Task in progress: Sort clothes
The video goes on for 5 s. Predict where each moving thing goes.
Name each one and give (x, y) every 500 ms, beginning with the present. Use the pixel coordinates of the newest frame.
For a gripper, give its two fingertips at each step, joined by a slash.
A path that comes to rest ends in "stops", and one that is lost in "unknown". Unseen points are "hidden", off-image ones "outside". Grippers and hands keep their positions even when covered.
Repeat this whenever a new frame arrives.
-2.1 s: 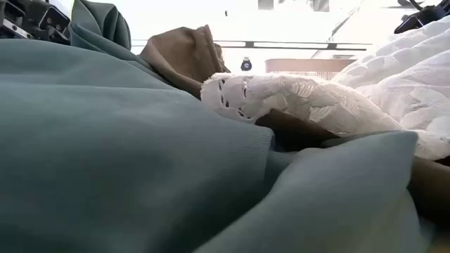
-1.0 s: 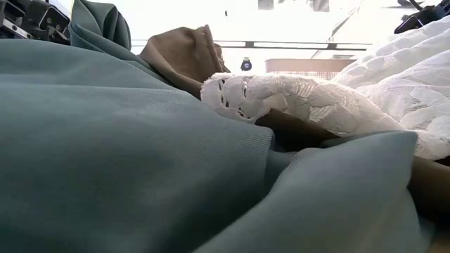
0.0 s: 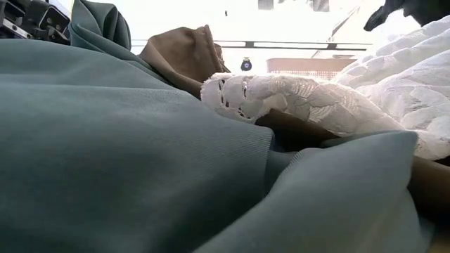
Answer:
white lace garment: (362, 95) (362, 95) (362, 95) (362, 95) (362, 95) (362, 95) (362, 95) (362, 96) (354, 98) (339, 79) (327, 45)
brown jacket: (320, 123) (320, 123) (320, 123) (320, 123) (320, 123) (320, 123) (320, 123) (320, 123) (318, 122) (313, 118) (309, 116)
right gripper: (366, 30)/(429, 34) outside outside outside outside outside outside (380, 48)/(406, 53) (401, 77)/(428, 74) (401, 81)/(411, 81) outside

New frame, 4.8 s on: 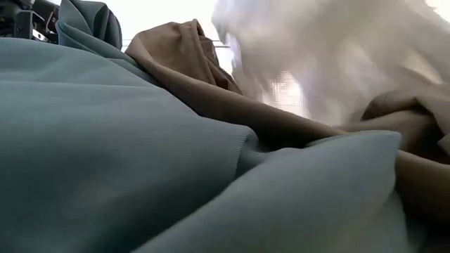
white lace garment: (330, 51) (322, 37) (337, 41) (312, 75) (324, 97) hidden hidden hidden hidden hidden hidden
right gripper: outside outside outside (297, 35)/(302, 34) (319, 57)/(322, 57) (318, 47)/(327, 51) outside outside outside outside outside

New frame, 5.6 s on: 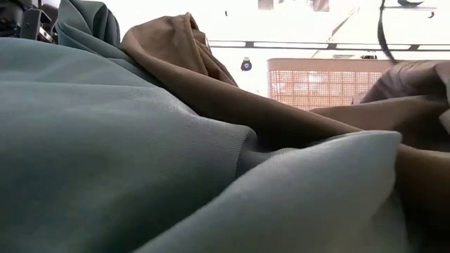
small white garment: hidden (384, 22) (352, 26) (328, 47) hidden hidden hidden hidden hidden hidden hidden
right gripper: outside outside (325, 7)/(328, 7) (321, 29)/(325, 30) (321, 48)/(331, 45) outside outside outside outside outside (422, 95)/(443, 95)

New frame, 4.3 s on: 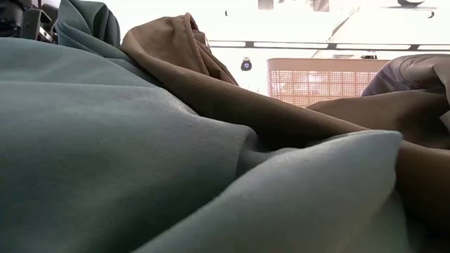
brown jacket: (308, 111) (309, 111) (311, 108) (316, 99) (298, 79) (275, 57) (290, 54) (332, 65) (373, 76) (383, 83) (383, 84)
right gripper: outside outside (422, 95)/(443, 95) outside outside (266, 32)/(273, 32) (277, 38)/(283, 38) (295, 50)/(300, 50) (313, 61)/(317, 61) (313, 91)/(317, 91) (305, 69)/(317, 70)

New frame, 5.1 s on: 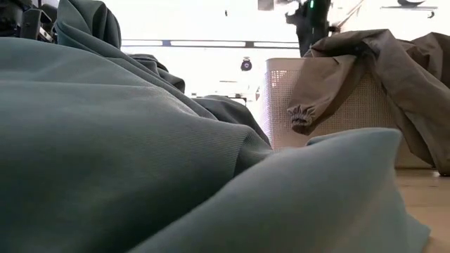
brown jacket: (383, 84) (383, 84) (383, 84) (376, 88) (359, 73) (350, 66) (351, 73) (352, 74) (348, 79) (343, 85) (340, 89)
right gripper: (303, 62)/(316, 63) outside (371, 40)/(377, 40) (340, 63)/(345, 63) (317, 98)/(322, 98) (300, 112)/(310, 112) (317, 50)/(325, 49) outside outside (325, 84)/(330, 84) (330, 76)/(336, 77)

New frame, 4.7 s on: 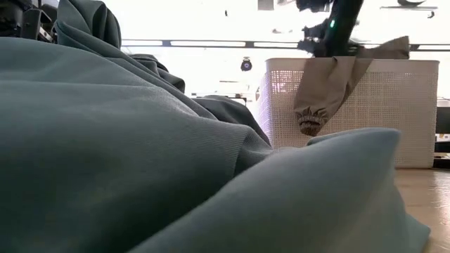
brown jacket: (341, 87) (339, 90) (337, 93) (335, 91) (333, 82) (331, 74) (330, 69) hidden hidden hidden hidden
right gripper: (325, 84)/(330, 84) (334, 71)/(340, 71) (343, 58)/(349, 58) (345, 49)/(351, 50) (336, 48)/(341, 50) (327, 46)/(331, 49) (325, 57)/(330, 59) (327, 92)/(333, 92) (330, 102)/(340, 102) (326, 90)/(340, 91) (328, 102)/(342, 104)

